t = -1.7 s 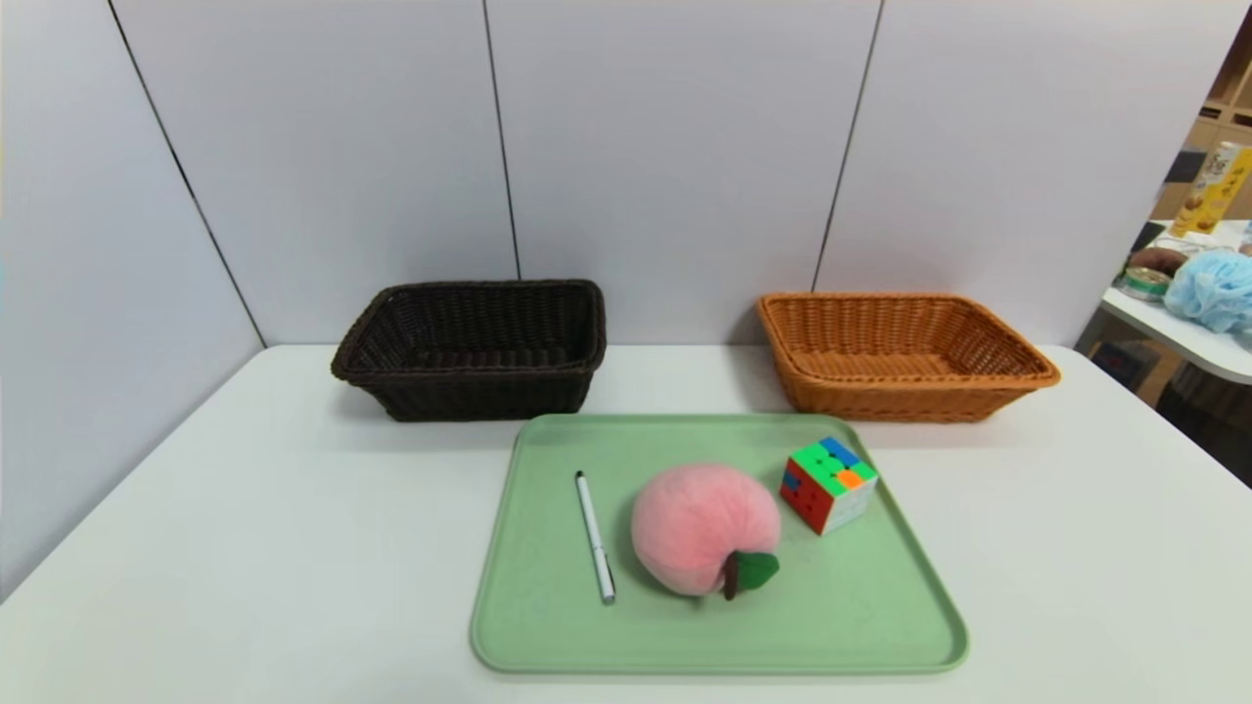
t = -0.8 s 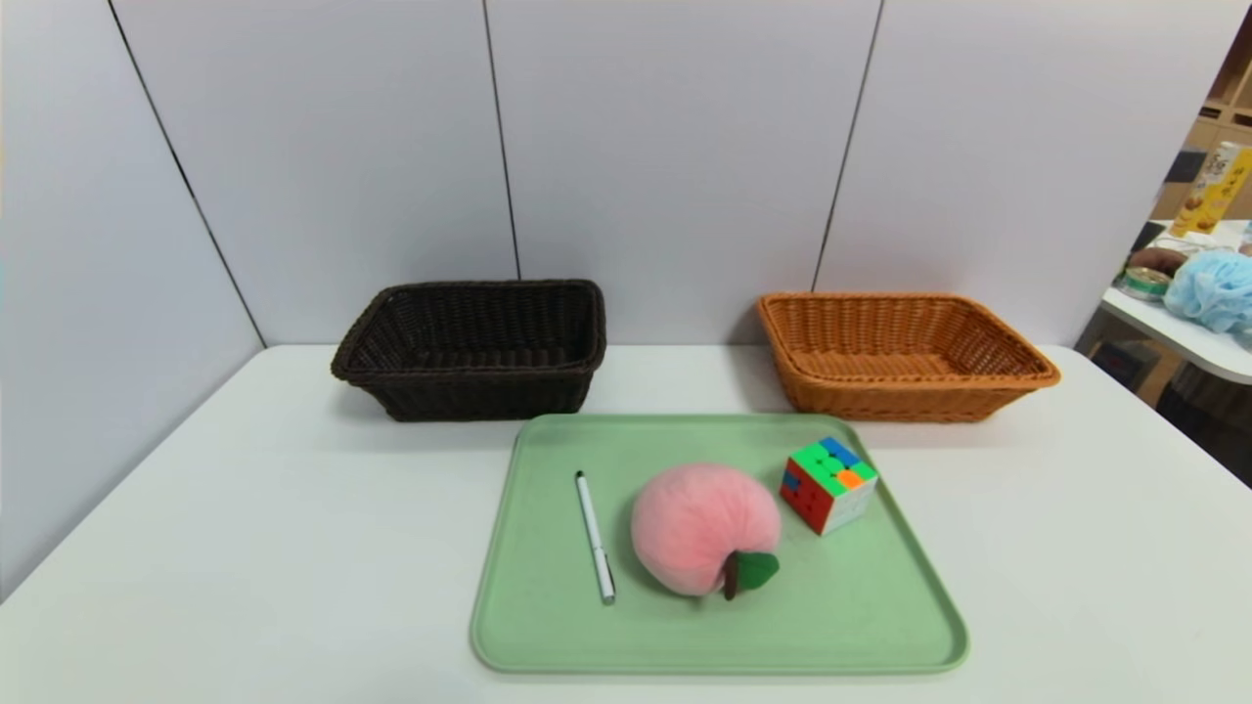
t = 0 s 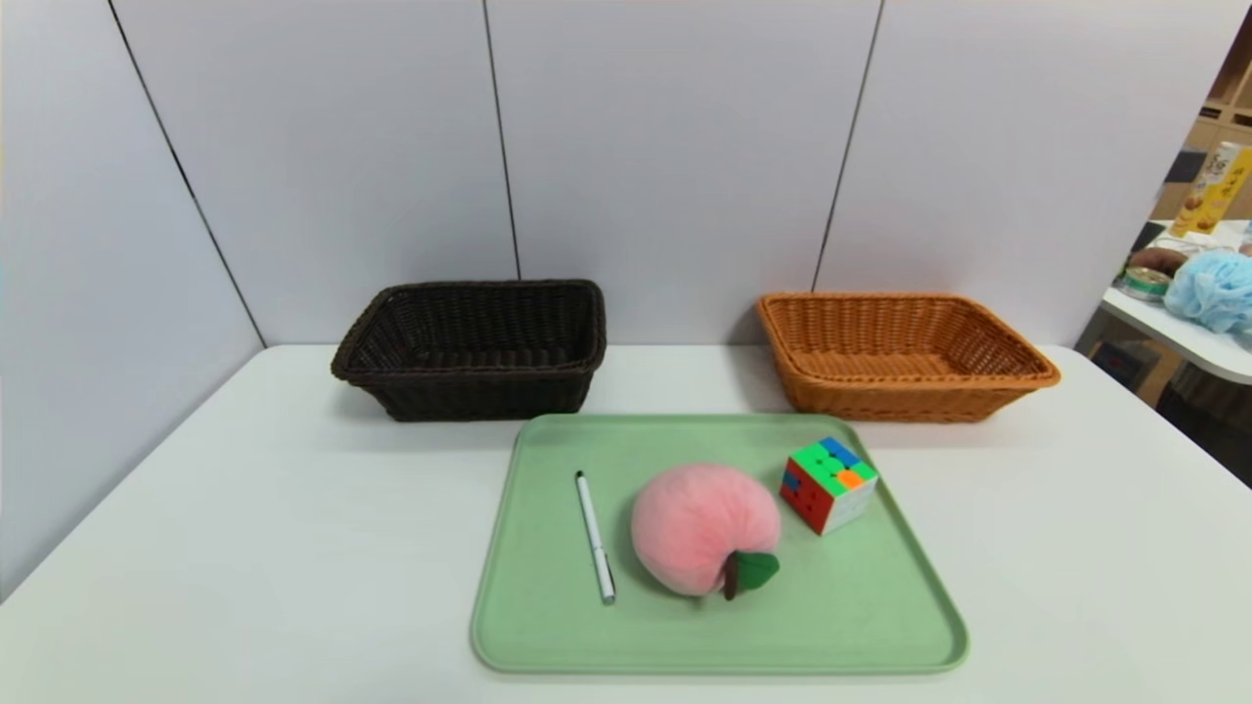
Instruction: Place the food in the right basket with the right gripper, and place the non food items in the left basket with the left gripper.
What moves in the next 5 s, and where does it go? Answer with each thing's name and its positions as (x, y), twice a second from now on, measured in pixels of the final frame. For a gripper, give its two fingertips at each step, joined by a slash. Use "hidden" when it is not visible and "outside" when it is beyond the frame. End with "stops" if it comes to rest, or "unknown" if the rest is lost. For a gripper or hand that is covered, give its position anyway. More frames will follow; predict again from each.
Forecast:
left gripper: outside outside outside (176, 530)/(35, 505) (267, 517)/(136, 498) (338, 478)/(214, 464) (393, 475)/(270, 456) (452, 473)/(328, 450) (529, 464)/(400, 444) (591, 471)/(469, 460) (617, 484)/(501, 478)
right gripper: outside outside outside outside (1113, 544)/(1232, 532) (1039, 507)/(1149, 497) (1014, 502)/(1124, 494) (997, 499)/(1106, 491) (988, 490)/(1097, 482) (963, 467)/(1068, 460) (958, 466)/(1064, 458)

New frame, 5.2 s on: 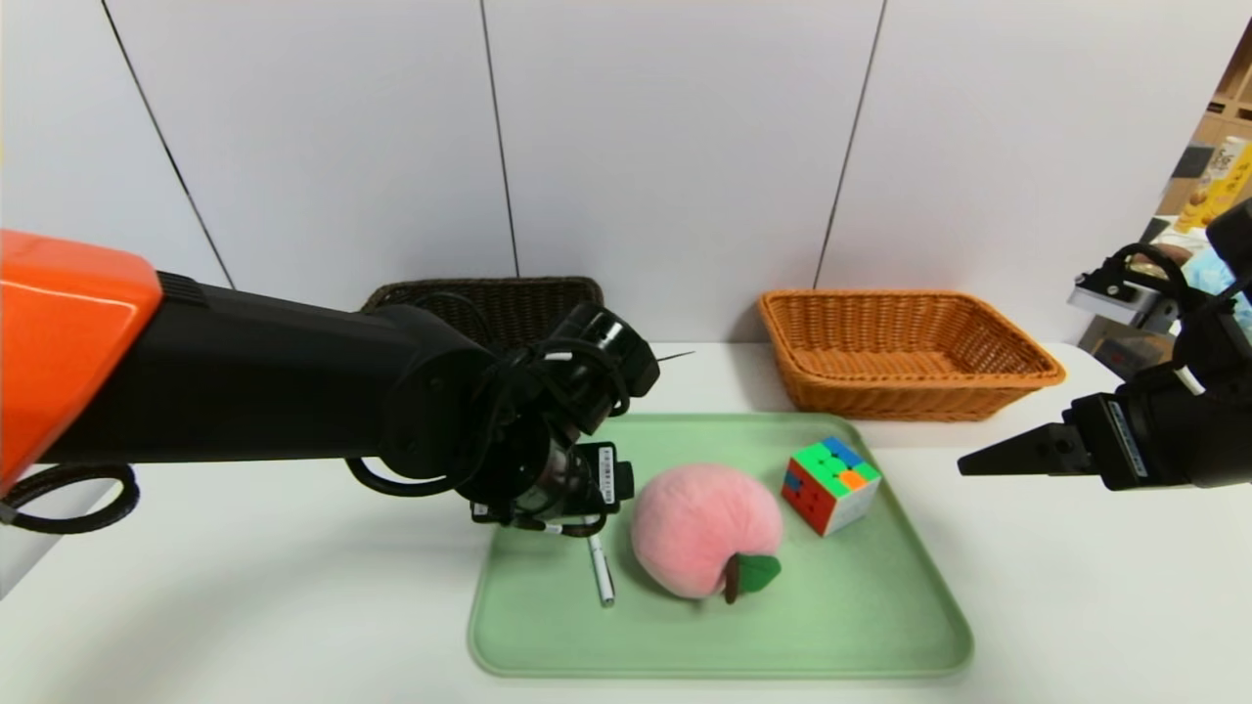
white pen: (595, 536) (595, 536) (595, 536) (595, 536) (595, 536) (595, 536) (584, 541) (562, 549) (546, 548) stops
left gripper: (626, 489)/(513, 485) (630, 505)/(519, 503) (630, 506)/(522, 505) (628, 506)/(525, 506) (623, 508)/(531, 508) (604, 511)/(548, 511) (586, 509)/(562, 509) (573, 497)/(561, 497) (560, 479)/(549, 479) (552, 471)/(540, 471) (548, 475)/(536, 475)
right gripper: (957, 465)/(1062, 458) (959, 463)/(1064, 456) (961, 462)/(1066, 454) (962, 460)/(1068, 452) (963, 460)/(1068, 452) (963, 460)/(1068, 452) (963, 459)/(1069, 451) (967, 457)/(1073, 449) (976, 456)/(1083, 448) (982, 456)/(1091, 448) (987, 456)/(1097, 448)

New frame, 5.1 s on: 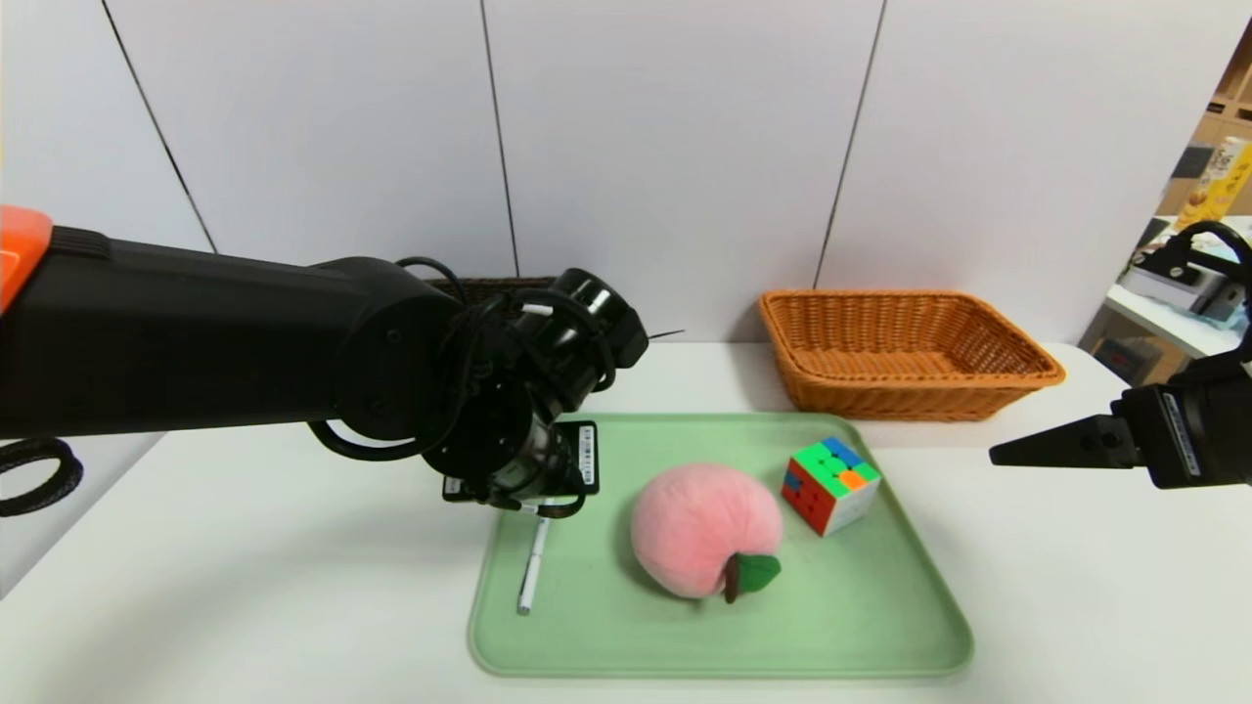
left gripper: (548, 475)/(536, 475) (552, 478)/(535, 478) (566, 481)/(522, 480) (592, 488)/(509, 486) (607, 503)/(502, 498) (606, 510)/(501, 504) (613, 518)/(508, 511) (621, 527)/(515, 518) (622, 531)/(517, 520) (625, 535)/(520, 523) (626, 538)/(529, 524)

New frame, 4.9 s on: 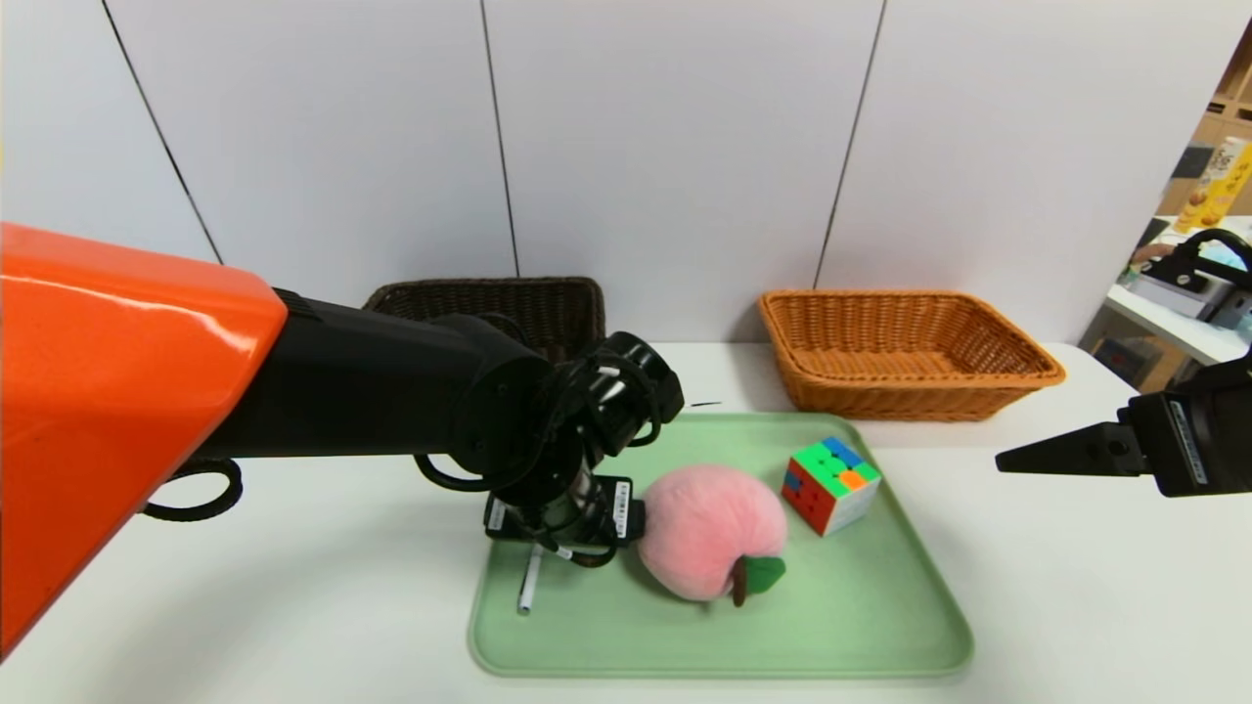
white pen: (538, 548) (538, 548) (538, 548) (556, 550) (564, 544) (556, 524) (543, 479) (510, 375) (448, 281) (436, 247) (434, 248)
left gripper: (628, 538)/(528, 524) (615, 537)/(537, 526) (603, 536)/(546, 528) (587, 533)/(558, 529) (574, 524)/(562, 522) (566, 503)/(554, 501) (552, 458)/(541, 456) (521, 356)/(509, 352) (460, 268)/(448, 262) (447, 243)/(436, 236) (445, 249)/(435, 241)
right gripper: (996, 462)/(1105, 456) (996, 462)/(1105, 455) (996, 462)/(1105, 454) (997, 460)/(1107, 452) (1000, 460)/(1110, 452) (1005, 458)/(1115, 451) (1006, 458)/(1118, 450) (1010, 458)/(1122, 450) (1015, 460)/(1126, 452) (1024, 462)/(1137, 454) (1040, 462)/(1154, 454)

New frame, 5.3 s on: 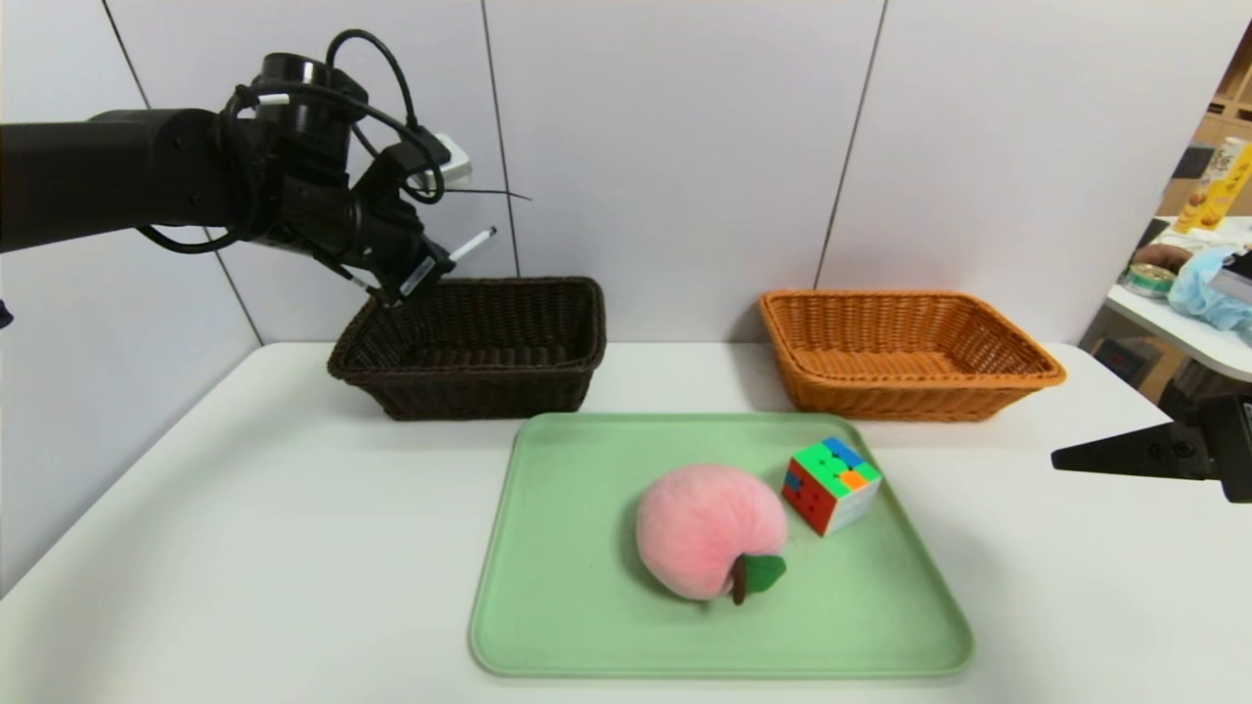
white pen: (438, 266) (458, 291) (467, 311) (480, 334) (492, 357) (497, 366) stops
left gripper: (450, 268)/(440, 258) (468, 295)/(460, 285) (477, 313)/(469, 303) (484, 319)/(458, 293) (490, 324)/(447, 282) (514, 344)/(456, 291) (550, 372)/(480, 313) (560, 436)/(471, 363) (523, 503)/(431, 415) (490, 532)/(407, 439) (477, 550)/(394, 456)
right gripper: (1051, 460)/(1166, 452) (1070, 460)/(1186, 452) (1076, 469)/(1193, 462) (1078, 477)/(1197, 468) (1079, 484)/(1201, 475) (1084, 491)/(1209, 480) (1090, 497)/(1218, 485) (1090, 506)/(1218, 491) (1048, 510)/(1150, 486) (942, 492)/(1015, 454) (801, 463)/(865, 417)

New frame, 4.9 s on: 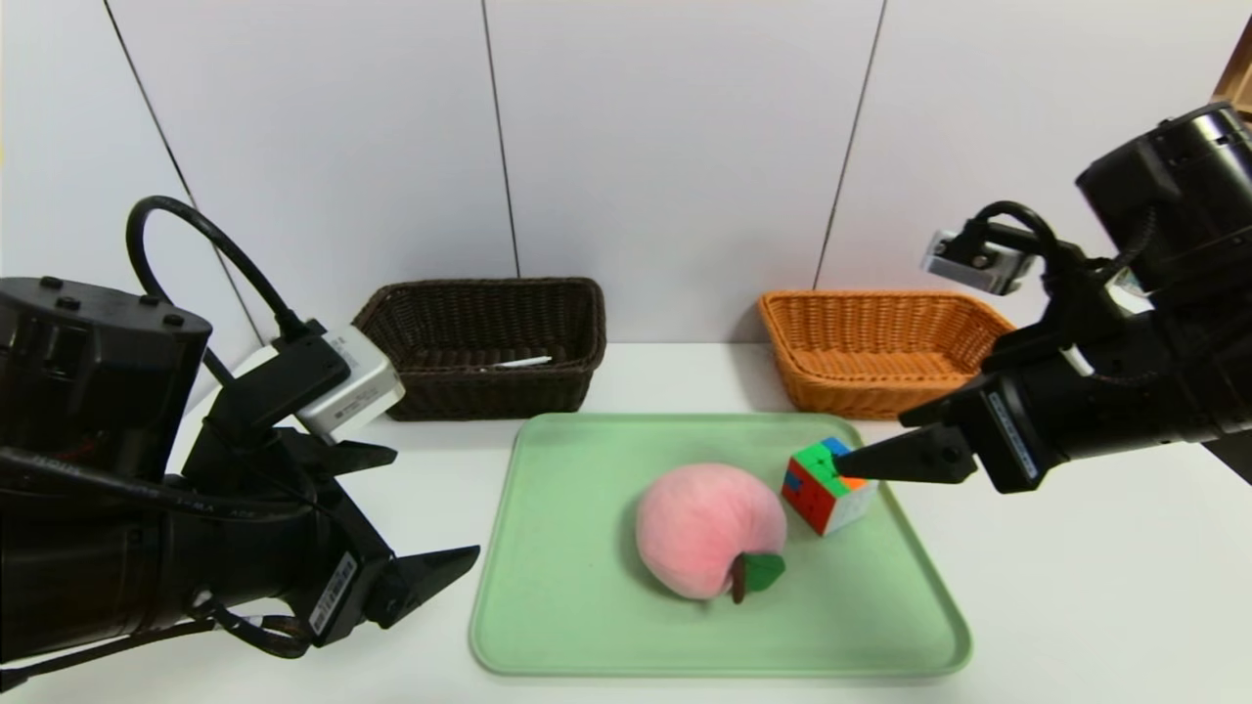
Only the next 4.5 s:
pink plush peach: (710, 532) (710, 532) (708, 535) (701, 545) (705, 544) (726, 494) (773, 405) (852, 317) (921, 284) (937, 299)
left gripper: (479, 551)/(397, 456) (472, 544)/(386, 457) (469, 539)/(383, 456) (474, 543)/(388, 461) (476, 536)/(390, 454) (477, 527)/(391, 446) (478, 522)/(392, 440) (480, 515)/(393, 435) (481, 510)/(393, 431) (486, 505)/(398, 428)
right gripper: (835, 463)/(900, 418) (719, 470)/(784, 420) (670, 505)/(735, 449) (658, 547)/(712, 494) (664, 550)/(694, 523) (691, 493)/(712, 475) (738, 402)/(759, 388) (818, 310)/(838, 302) (887, 275)/(906, 269) (905, 288)/(923, 283)

